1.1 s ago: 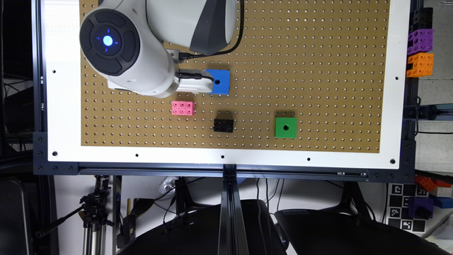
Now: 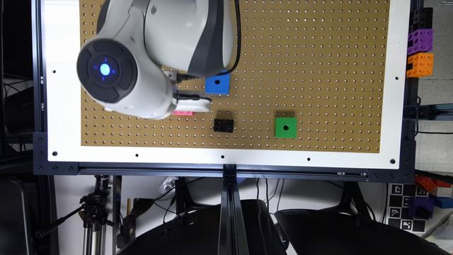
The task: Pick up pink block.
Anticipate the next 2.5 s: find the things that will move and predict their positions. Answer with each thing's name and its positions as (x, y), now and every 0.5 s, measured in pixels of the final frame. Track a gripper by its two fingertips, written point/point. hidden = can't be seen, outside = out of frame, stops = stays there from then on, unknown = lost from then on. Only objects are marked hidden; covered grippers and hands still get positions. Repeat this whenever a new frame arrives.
white robot gripper: (149, 103)/(185, 105) (155, 105)/(189, 107) (161, 107)/(193, 108) (164, 108)/(195, 109) stops

